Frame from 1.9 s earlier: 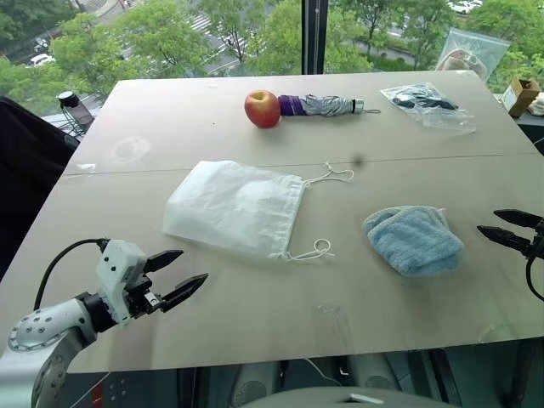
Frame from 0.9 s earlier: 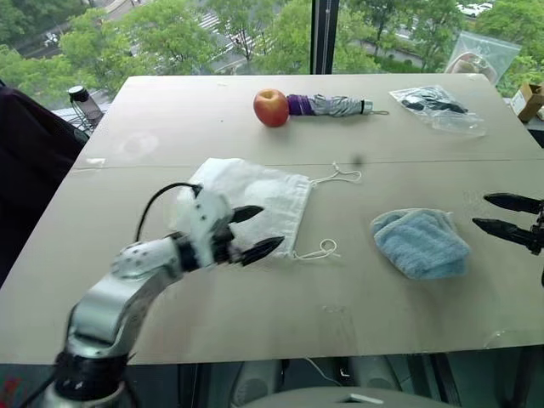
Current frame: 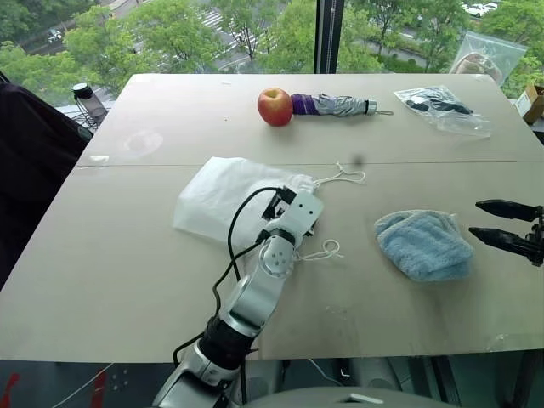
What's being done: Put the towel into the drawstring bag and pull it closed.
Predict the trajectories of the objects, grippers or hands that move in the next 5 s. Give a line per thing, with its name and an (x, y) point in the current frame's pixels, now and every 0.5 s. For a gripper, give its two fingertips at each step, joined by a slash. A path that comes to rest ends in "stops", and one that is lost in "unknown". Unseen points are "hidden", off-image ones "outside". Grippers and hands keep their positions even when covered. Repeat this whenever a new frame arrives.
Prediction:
white drawstring bag: (245, 207) (239, 205) (234, 203) (230, 202) (228, 203) (227, 203) (206, 201) (179, 199) (171, 194) (190, 174) (213, 163)
left gripper: (287, 209)/(309, 229) (290, 207)/(300, 229) (292, 204)/(291, 228) (301, 208)/(288, 229) (293, 212)/(290, 228) (286, 216)/(293, 227) (266, 218)/(271, 226) (239, 218)/(244, 224) (221, 210)/(226, 215) (213, 175)/(217, 180) (217, 179)/(229, 191)
right gripper: (475, 204)/(468, 229) (473, 202)/(465, 227) (471, 200)/(462, 225) (468, 198)/(459, 223) (469, 196)/(459, 222) (469, 195)/(459, 220) (461, 192)/(453, 218) (451, 188)/(445, 216) (440, 183)/(435, 211) (429, 190)/(425, 218) (424, 195)/(419, 224)

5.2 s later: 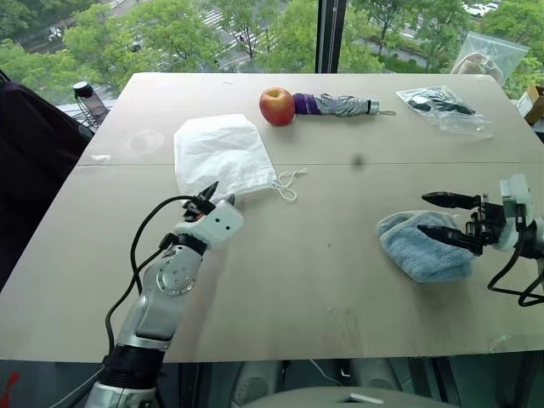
white drawstring bag: (223, 159) (224, 159) (222, 157) (222, 156) (222, 155) (221, 151) (222, 150) (222, 148) (225, 143) (229, 136) (230, 135)
left gripper: (218, 181)/(234, 195) (202, 186)/(218, 198) (204, 184)/(218, 197) (199, 183)/(218, 200) (191, 174)/(218, 198) (184, 167)/(212, 190) (183, 164)/(211, 187) (195, 155)/(213, 176) (211, 145)/(219, 157) (216, 130)/(220, 134) (218, 126)/(221, 129)
right gripper: (422, 197)/(416, 226) (418, 195)/(415, 225) (418, 195)/(414, 225) (419, 195)/(414, 224) (420, 195)/(415, 224) (420, 195)/(416, 224) (422, 193)/(417, 223) (424, 188)/(418, 218) (431, 184)/(418, 209) (437, 199)/(421, 214) (436, 232)/(431, 241)

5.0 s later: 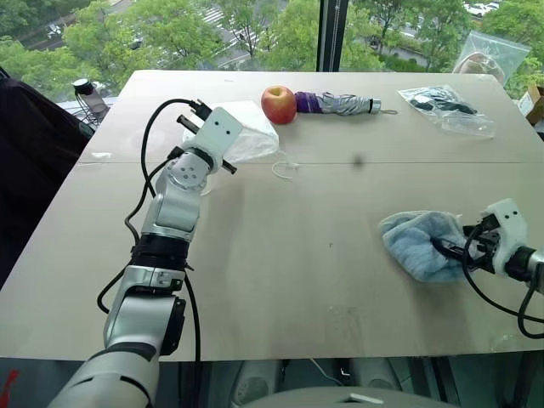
white drawstring bag: (230, 135) (233, 140) (241, 143) (252, 150) (264, 158) (271, 156) (278, 155) (278, 170) (269, 176) (265, 179) (265, 179)
blue towel: (428, 246) (402, 255) (361, 226) (331, 198) (308, 181) (303, 170) (298, 159) (289, 170) (282, 174) (279, 178) (281, 180)
left gripper: (218, 126)/(221, 129) (225, 131)/(228, 135) (243, 135)/(245, 140) (262, 139)/(263, 144) (280, 147)/(281, 150) (292, 156)/(293, 159) (304, 164)/(306, 167) (312, 168)/(313, 171) (297, 158)/(300, 161) (292, 158)/(294, 160) (287, 154)/(295, 158)
right gripper: (436, 232)/(431, 241) (411, 245)/(408, 249) (371, 218)/(369, 222) (343, 191)/(340, 195) (320, 175)/(317, 179) (312, 168)/(310, 173) (305, 161)/(302, 166) (304, 171)/(301, 176) (326, 187)/(316, 193) (344, 178)/(333, 187) (346, 159)/(339, 165)

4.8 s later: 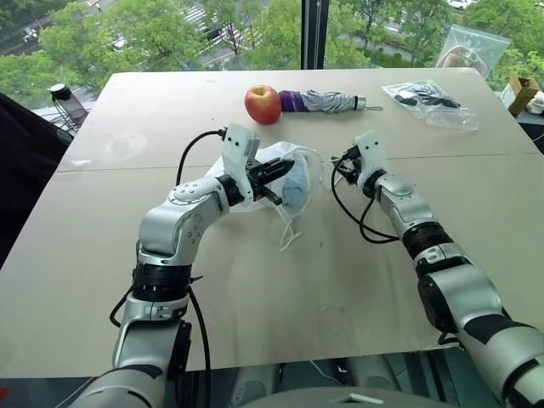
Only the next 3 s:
white drawstring bag: (266, 178) (264, 181) (264, 181) (262, 182) (261, 183) (283, 148) (292, 155)
blue towel: (281, 179) (281, 181) (281, 181) (280, 182) (280, 183) (293, 149) (301, 158)
left gripper: (292, 160)/(295, 162) (279, 145)/(296, 151) (269, 228)/(282, 246) (288, 225)/(302, 242) (282, 232)/(287, 238) (169, 146)/(174, 148) (114, 141)/(120, 142)
right gripper: (343, 158)/(334, 164) (351, 161)/(347, 166) (348, 161)/(345, 166) (346, 162)/(343, 166) (349, 164)/(346, 167) (419, 134)/(416, 137) (455, 146)/(452, 149)

